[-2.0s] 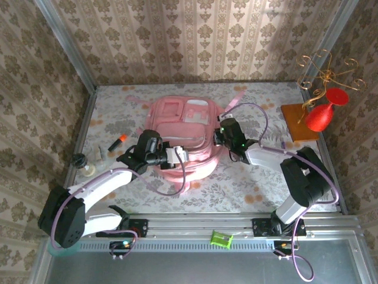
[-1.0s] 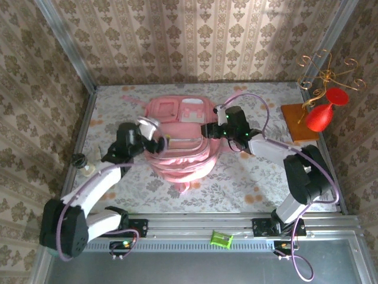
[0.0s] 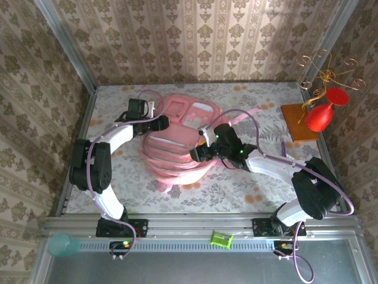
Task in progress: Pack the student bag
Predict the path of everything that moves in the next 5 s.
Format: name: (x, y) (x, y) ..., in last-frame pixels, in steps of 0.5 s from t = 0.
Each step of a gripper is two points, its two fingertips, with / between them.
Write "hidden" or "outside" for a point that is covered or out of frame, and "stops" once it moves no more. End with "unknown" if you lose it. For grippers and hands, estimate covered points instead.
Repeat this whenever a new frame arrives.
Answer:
pink backpack: (181, 139) (182, 139) (183, 140) (184, 140) (185, 141) (187, 141) (189, 140) stops
robot's left gripper: (157, 123)/(167, 122) (157, 123)/(167, 122) (157, 124)/(167, 122) (155, 124)/(166, 122) (173, 129)/(182, 141) (191, 152)/(191, 157) (195, 150)/(195, 151) (195, 150)/(195, 151) (198, 150)/(198, 151) (198, 151)/(198, 152) (197, 149)/(199, 156)
robot's right gripper: (191, 152)/(200, 146) (199, 154)/(205, 146) (196, 154)/(200, 146) (198, 153)/(199, 153) (204, 153)/(204, 153) (206, 153)/(206, 153) (209, 154)/(210, 154) (207, 158)/(207, 158) (210, 156)/(211, 156) (209, 160)/(209, 160) (204, 163)/(204, 163)

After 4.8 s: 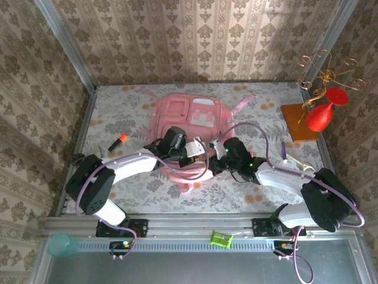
robot's left gripper: (198, 152)/(198, 153) (188, 140)/(193, 155) (156, 129)/(168, 132) (157, 133)/(168, 134) (163, 139)/(166, 139) (165, 145)/(166, 145) (164, 145)/(165, 145) (165, 146)/(165, 146) (171, 150)/(173, 150) (167, 146)/(177, 143) (176, 143)/(182, 141)
robot's right gripper: (204, 163)/(204, 163) (207, 160)/(207, 160) (202, 164)/(203, 163) (200, 166)/(201, 164) (205, 161)/(205, 161) (209, 158)/(209, 158) (203, 159)/(204, 159) (188, 169)/(188, 169) (192, 164)/(193, 164) (207, 160)/(207, 160) (207, 161)/(207, 161)

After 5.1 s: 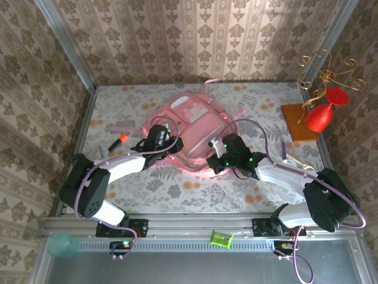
robot's left gripper: (178, 143)/(182, 142) (180, 142)/(180, 142) (178, 144)/(179, 144) (177, 143)/(177, 143) (175, 142)/(175, 142) (175, 142)/(176, 142) (173, 141)/(173, 141) (157, 135)/(172, 134) (199, 139)/(208, 154) (202, 143)/(206, 149) (201, 142)/(205, 147)
robot's right gripper: (207, 161)/(207, 161) (204, 167)/(204, 167) (194, 173)/(194, 173) (186, 171)/(186, 171) (182, 168)/(183, 167) (181, 165)/(181, 165) (173, 165)/(180, 163) (207, 148)/(213, 148) (217, 151)/(220, 152) (218, 152)/(222, 153) (223, 152)/(226, 153)

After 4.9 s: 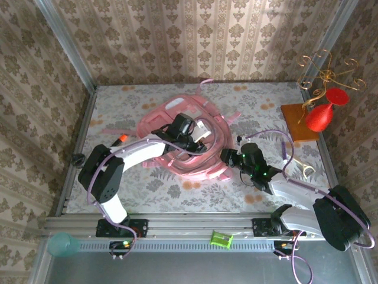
purple pen: (284, 151) (284, 151) hidden (284, 151) (284, 151) (282, 151) (245, 147) (209, 148) (192, 138) hidden hidden
robot's left gripper: (201, 142)/(205, 148) (201, 141)/(202, 142) (198, 135)/(199, 136) (198, 134)/(199, 134) (196, 132)/(196, 132) (194, 132)/(194, 132) (192, 129)/(192, 130) (191, 125)/(191, 125) (193, 126)/(193, 126) (192, 123)/(193, 123) (176, 119)/(188, 129)
robot's right gripper: (222, 152)/(226, 152) (228, 153)/(235, 154) (267, 143)/(283, 148) (278, 148)/(291, 151) (279, 150)/(289, 152) (281, 150)/(283, 151) (250, 143)/(251, 143) (208, 150)/(209, 150) (192, 134)/(194, 136) (193, 133)/(198, 137) (203, 136)/(211, 135)

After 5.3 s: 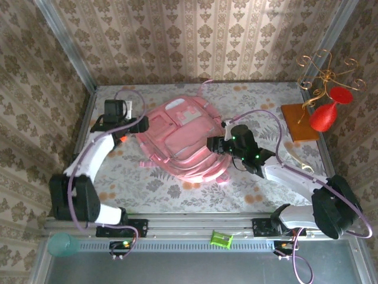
pink backpack: (185, 138) (185, 138) (185, 138) (185, 138) (185, 138) (186, 138) (187, 138) (184, 142) (180, 147) stops
black highlighter with orange cap: (117, 143) (117, 143) (117, 143) (119, 144) (128, 141) (138, 135) (139, 135) (149, 142) (161, 151) (172, 148) (178, 145)
robot's left gripper: (126, 122)/(145, 121) (112, 137)/(131, 138) (114, 140)/(127, 140) (118, 140)/(123, 140) (122, 135)/(126, 134) (135, 129)/(139, 129) (137, 130)/(141, 129) (144, 140)/(148, 139) (159, 156)/(161, 154) (166, 146)/(168, 143) (166, 144)/(174, 137)
robot's right gripper: (208, 140)/(216, 139) (220, 138)/(227, 138) (220, 138)/(228, 138) (220, 138)/(228, 138) (204, 137)/(214, 130) (203, 156)/(205, 141) (197, 149)/(198, 140) (190, 141)/(190, 140) (172, 141)/(173, 140) (171, 135)/(172, 135) (175, 131)/(175, 131)

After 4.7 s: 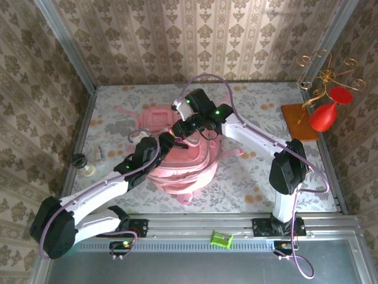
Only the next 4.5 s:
purple pen: (176, 140) (173, 143) (170, 145) (170, 145) (170, 146) (170, 146) (170, 146) (170, 146) (169, 144) (175, 140)
small whitish stationery packet: (99, 154) hidden hidden hidden hidden (112, 157) (113, 158) (116, 157) (123, 149) (162, 151)
robot's left gripper: (167, 143)/(172, 135) (157, 141)/(166, 135) (102, 146)/(114, 136) (94, 144)/(108, 141) (93, 151)/(108, 148) (105, 150)/(118, 147) (106, 154)/(121, 151) (111, 155)/(121, 153) (117, 141)/(124, 138) (158, 152)/(164, 146)
robot's right gripper: (173, 133)/(173, 133) (177, 133)/(177, 133) (183, 141)/(183, 141) (182, 144)/(182, 144) (182, 142)/(183, 142) (183, 142)/(183, 142) (182, 142)/(183, 141) (183, 143)/(183, 142) (181, 139)/(181, 139) (175, 130)/(176, 130)

